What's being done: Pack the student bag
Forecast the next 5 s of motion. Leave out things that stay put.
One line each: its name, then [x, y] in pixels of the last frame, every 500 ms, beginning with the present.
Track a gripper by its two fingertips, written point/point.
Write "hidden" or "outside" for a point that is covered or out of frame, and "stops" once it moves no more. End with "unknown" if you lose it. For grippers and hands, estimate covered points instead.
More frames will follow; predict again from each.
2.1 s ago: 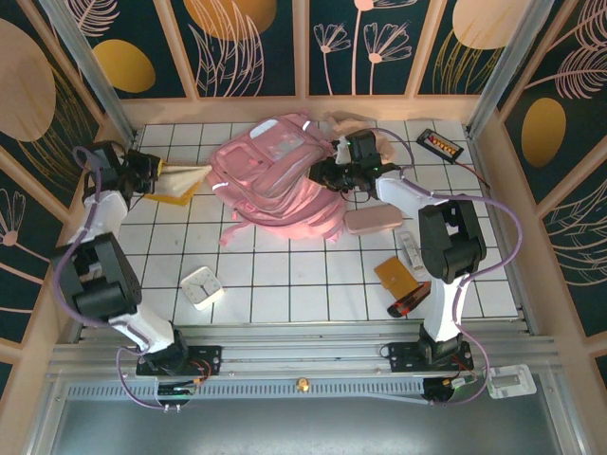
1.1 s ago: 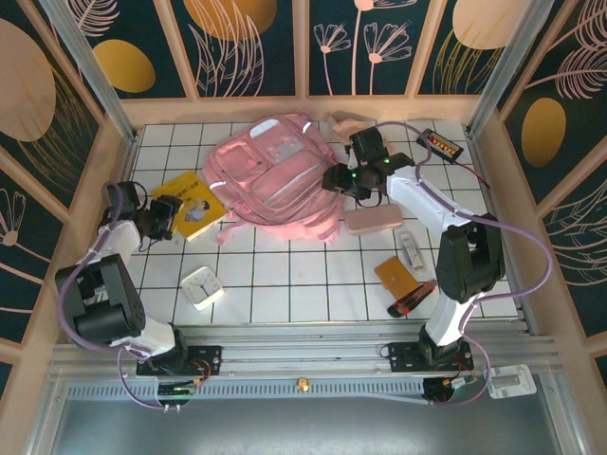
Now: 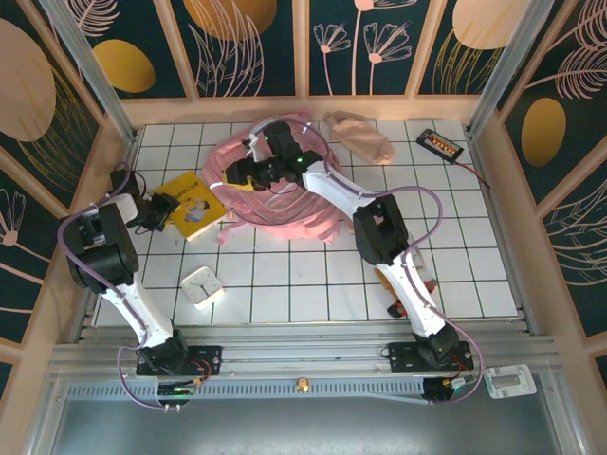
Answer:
yellow book: [191, 205] [194, 199] [202, 213] [207, 217] [209, 217] [210, 217] [211, 217] [212, 217] [212, 218] [214, 219] [217, 222]
robot's left gripper: [169, 220]/[176, 208] [176, 211]/[177, 211] [183, 226]/[183, 226] [188, 229]/[188, 229] [189, 228]/[189, 228] [191, 229]/[191, 229] [194, 229]/[194, 229] [194, 229]/[194, 228] [195, 228]/[195, 228] [196, 229]/[196, 229] [202, 235]/[202, 235]
robot's right gripper: [224, 183]/[234, 186] [221, 197]/[232, 201] [226, 202]/[238, 206] [230, 207]/[242, 209] [232, 221]/[246, 220] [230, 223]/[243, 223] [235, 229]/[249, 226] [234, 222]/[246, 224] [234, 217]/[243, 221] stops

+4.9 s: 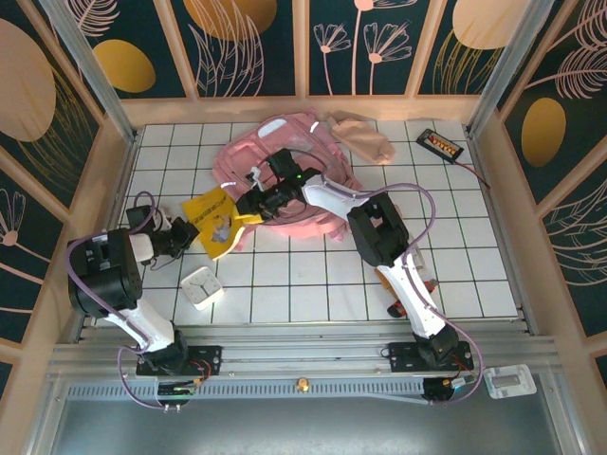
yellow book: [214, 222] [226, 224] [237, 226] [254, 204] [273, 175] [371, 155] [384, 169] [389, 174] [389, 174] [386, 174] [375, 174]
robot's left gripper: [201, 234]/[201, 234] [212, 238]/[212, 238] [228, 245]/[228, 245] [230, 246]/[230, 244] [204, 196]/[213, 185] [264, 170]/[284, 172] [307, 181]/[326, 192] [303, 182]/[321, 193] [306, 188]/[324, 201] [312, 193]/[312, 193] [303, 149]/[303, 149]
robot's right gripper: [234, 218]/[242, 222] [229, 214]/[235, 218] [249, 213]/[256, 218] [255, 219]/[258, 220] [285, 173]/[288, 174] [378, 158]/[381, 160] [397, 176]/[400, 178] [398, 176]/[402, 178] [398, 176]/[401, 179] [395, 176]/[398, 178] [386, 175]/[388, 178]

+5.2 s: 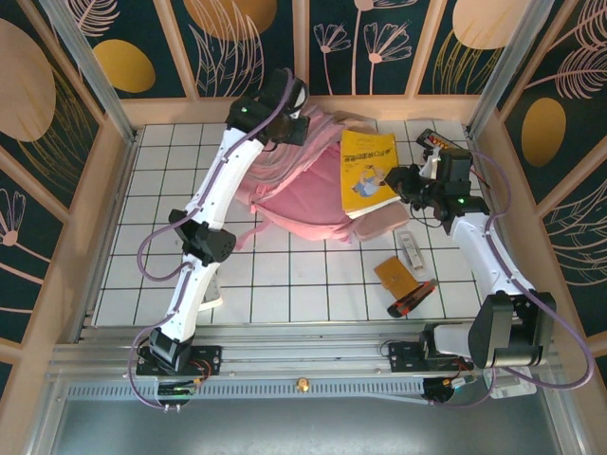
pink backpack: [300, 178] [302, 180] [302, 180] [302, 180] [303, 179] [301, 180] [298, 181] [296, 181] [295, 181] [293, 181] [276, 173]
yellow book: [370, 173] [366, 179] [336, 175] [321, 173] [306, 170] hidden hidden hidden hidden hidden hidden
robot's left gripper: [295, 132]/[295, 132] [297, 137]/[298, 137] [300, 138]/[300, 138] [304, 138]/[304, 138] [302, 137]/[302, 137] [303, 142]/[303, 142] [266, 159]/[299, 163] [204, 217]/[233, 203] [229, 208]/[244, 191] [231, 199]/[236, 194] [219, 201]/[219, 201]
robot's right gripper: [384, 178]/[386, 180] [379, 185]/[381, 188] [349, 175]/[351, 177] [322, 176]/[323, 179] [308, 162]/[315, 170] [342, 163]/[355, 175] [370, 179]/[386, 194] [336, 197]/[355, 209] [317, 210]/[336, 220] [315, 222]/[332, 232] [322, 201]/[322, 201]

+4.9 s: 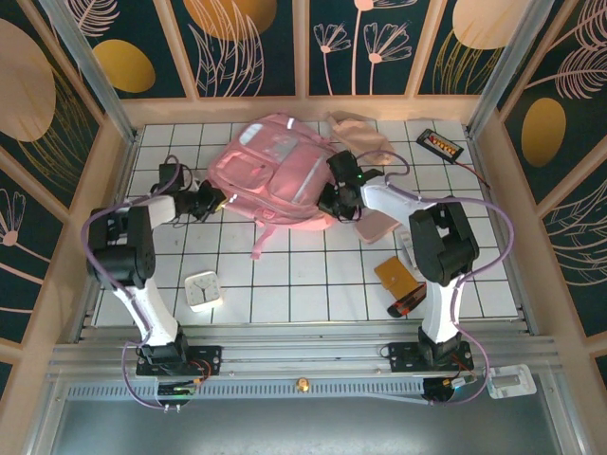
pink backpack: [278, 174] [266, 170] [268, 168] [278, 168] [280, 168] [281, 168] [282, 168] [278, 168] [271, 169] [266, 171] [263, 171]
robot's left gripper: [225, 200]/[225, 200] [214, 204]/[214, 204] [227, 195]/[227, 195] [231, 193]/[231, 193] [231, 191]/[231, 191] [232, 191]/[232, 191] [233, 191]/[233, 191] [232, 192]/[232, 192] [221, 189]/[221, 189] [206, 177]/[206, 177] [199, 200]/[206, 183]
robot's right gripper: [325, 210]/[325, 211] [319, 165]/[338, 173] [248, 217]/[267, 218] [259, 216]/[276, 221] [250, 202]/[262, 207] [255, 203]/[263, 207] [265, 207]/[267, 208] [272, 211]/[272, 211] [312, 216]/[313, 216] [311, 212]/[311, 212] [287, 213]/[287, 213]

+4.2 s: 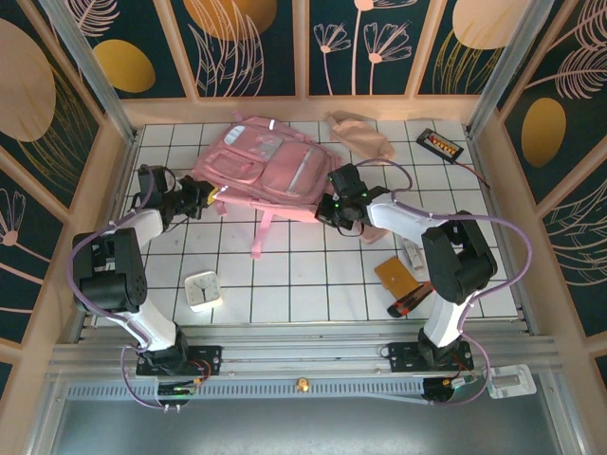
pink backpack: [268, 171] [265, 171] [262, 171] [259, 171] [258, 171] [257, 171] [254, 172] [252, 171] [256, 171] stops
robot's left gripper: [215, 190]/[215, 190] [199, 180]/[202, 171] [222, 209]/[229, 191] [261, 225]/[267, 204] [275, 218]/[276, 212] [270, 219]/[270, 219] [254, 217]/[254, 217] [215, 205]/[226, 196] [227, 221]/[238, 195] [248, 232]/[253, 202] [253, 219]/[254, 216]
robot's right gripper: [321, 217]/[321, 218] [299, 212]/[299, 212] [287, 213]/[288, 213] [288, 215]/[288, 215] [285, 220]/[285, 220] [303, 216]/[303, 216] [317, 207]/[317, 207] [276, 215]/[276, 215] [261, 216]/[261, 216] [260, 219]/[261, 219] [274, 222]/[274, 222]

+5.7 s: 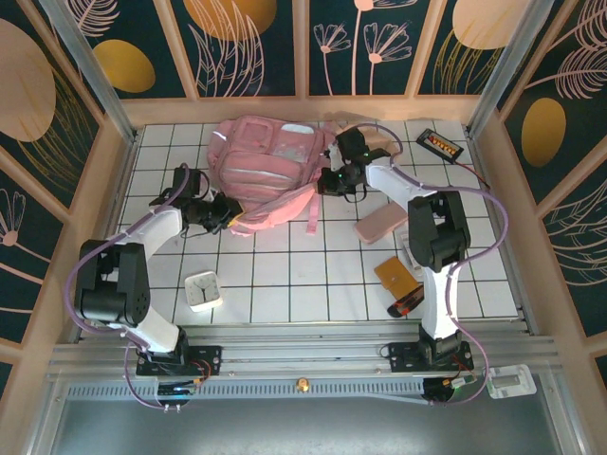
pink backpack: [267, 173] [267, 175] [267, 178] [273, 181] stops
robot's left gripper: [238, 216]/[240, 214] [235, 218]/[237, 217] [218, 225]/[232, 216] [186, 208]/[211, 188] [237, 176]/[268, 173] [269, 185]/[297, 195] [278, 190]/[304, 201] [286, 198]/[296, 203] [293, 190]/[293, 190] [285, 173]/[285, 173] [285, 160]/[285, 160]
robot's right gripper: [321, 191]/[321, 191] [327, 186]/[327, 186] [325, 189]/[325, 189] [333, 191]/[345, 192] [364, 158]/[379, 164] [342, 168]/[355, 173] [341, 168]/[353, 174] [339, 169]/[351, 175] [334, 171]/[345, 175] [321, 170]/[329, 167] [315, 197]/[323, 186]

